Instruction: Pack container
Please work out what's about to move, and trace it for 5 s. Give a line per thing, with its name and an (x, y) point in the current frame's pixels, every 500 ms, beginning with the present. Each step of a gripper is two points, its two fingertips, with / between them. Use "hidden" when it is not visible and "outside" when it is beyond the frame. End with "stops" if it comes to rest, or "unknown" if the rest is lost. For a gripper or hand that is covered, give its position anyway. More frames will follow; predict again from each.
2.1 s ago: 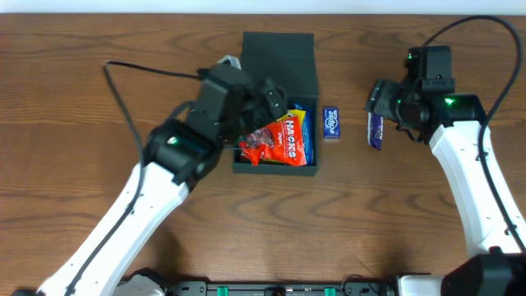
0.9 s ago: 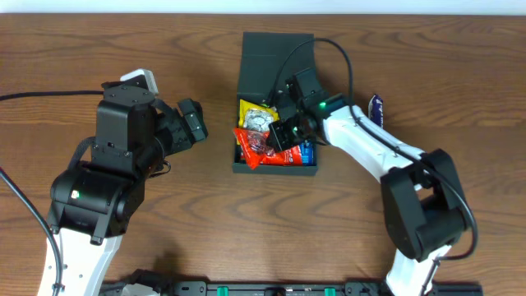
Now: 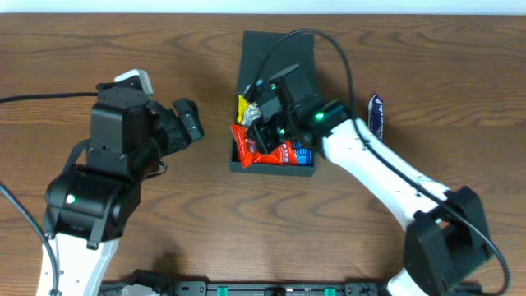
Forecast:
blue Eclipse gum pack: hidden (330, 123) (330, 123) (330, 123) (330, 123) (330, 123) (330, 123) (330, 123) (330, 123) (328, 122) (316, 117)
left gripper: (192, 107)/(203, 136) (183, 114)/(195, 143) (186, 112)/(197, 141) (196, 107)/(205, 135) (209, 101)/(215, 128) (222, 101)/(225, 127) (225, 103)/(227, 128) stops
right gripper: (250, 141)/(247, 134) (245, 154)/(242, 147) (258, 136)/(256, 129) (299, 109)/(298, 98) (344, 113)/(345, 95) (368, 115)/(372, 93) (356, 118)/(359, 96) (340, 121)/(342, 100) (324, 124)/(325, 104) (321, 123)/(323, 105) (308, 115)/(319, 106)

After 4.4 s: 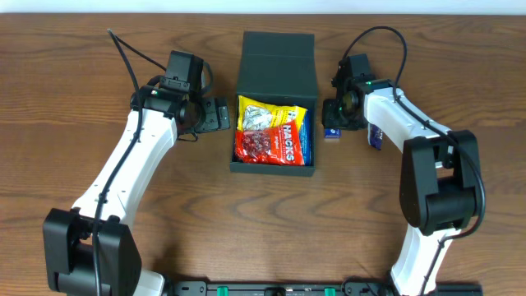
blue Eclipse gum pack: (330, 123) (319, 118) (307, 113) (305, 122) (305, 130) stops
dark blue chocolate bar: (376, 122) (376, 122) (376, 122) (376, 122) (376, 122) (376, 122) (376, 122) (376, 122) (376, 117) (332, 86) (277, 94)
left gripper: (226, 102)/(228, 127) (226, 103)/(228, 128) (226, 103)/(228, 129) (226, 104)/(228, 129) (226, 104)/(228, 129) (226, 104)/(228, 129) (226, 104)/(228, 129) (226, 104)/(228, 129) (226, 104)/(228, 130) (216, 103)/(219, 129) (205, 101)/(209, 128)
right gripper: (323, 125)/(324, 105) (311, 117)/(320, 106) (298, 109)/(316, 107) (291, 110)/(320, 110) (308, 107)/(342, 108) (362, 100)/(391, 105) (369, 117)/(395, 121) (369, 124)/(386, 127) (369, 120)/(385, 122) (325, 91)/(340, 89) (271, 100)/(286, 95)

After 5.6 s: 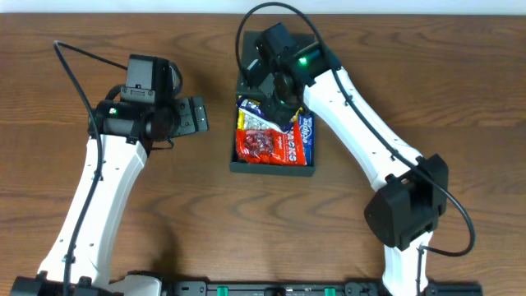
dark green lidded box: (275, 104) (275, 104) (275, 104) (275, 104) (275, 104) (275, 104) (274, 103) (273, 103) (275, 96) (275, 87) (274, 103)
left gripper: (204, 101)/(207, 129) (199, 98)/(203, 127) (191, 79)/(195, 102) (183, 60)/(188, 77) (190, 49)/(192, 58) (216, 54)/(217, 58) (230, 68)/(230, 71) (233, 75)/(233, 78) (237, 58)/(237, 62) (233, 43)/(233, 51) (227, 54)/(227, 61)
right gripper: (266, 123)/(274, 113) (278, 92)/(291, 81) (298, 87)/(307, 74) (318, 82)/(323, 67) (325, 79)/(327, 67) (316, 79)/(318, 74) (312, 80)/(313, 76) (311, 77)/(311, 73) (317, 69)/(318, 62) (324, 54)/(325, 46) (323, 61)/(324, 54)

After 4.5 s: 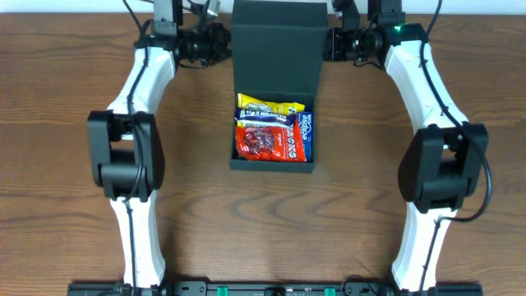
dark green lidded box: (275, 87) (274, 103) (274, 119) (273, 132) stops
left gripper: (233, 43)/(233, 51) (227, 54)/(227, 61) (221, 65)/(221, 70) (215, 77)/(215, 82) (203, 98)/(203, 103) (194, 132)/(194, 137) (197, 176)/(197, 180) (210, 189)/(209, 194) (196, 190)/(193, 203) (166, 190)/(177, 209) (151, 179)/(188, 187)
right gripper: (324, 54)/(325, 46) (323, 61)/(324, 54) (322, 67)/(323, 62) (322, 73)/(323, 69) (321, 79)/(322, 75) (321, 115)/(322, 111) (331, 187)/(331, 182) (316, 216)/(316, 212) (311, 220)/(311, 217) stops

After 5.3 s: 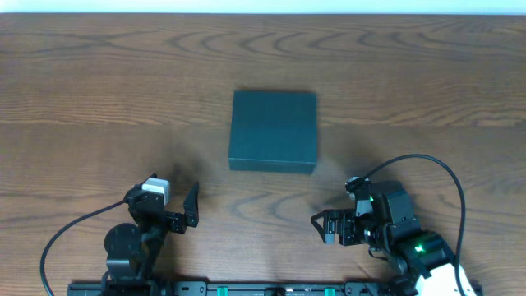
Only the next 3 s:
right gripper: (311, 220)/(311, 217) (315, 219)/(316, 215) (319, 218)/(320, 213) (324, 208)/(348, 198) (328, 201)/(369, 187) stops

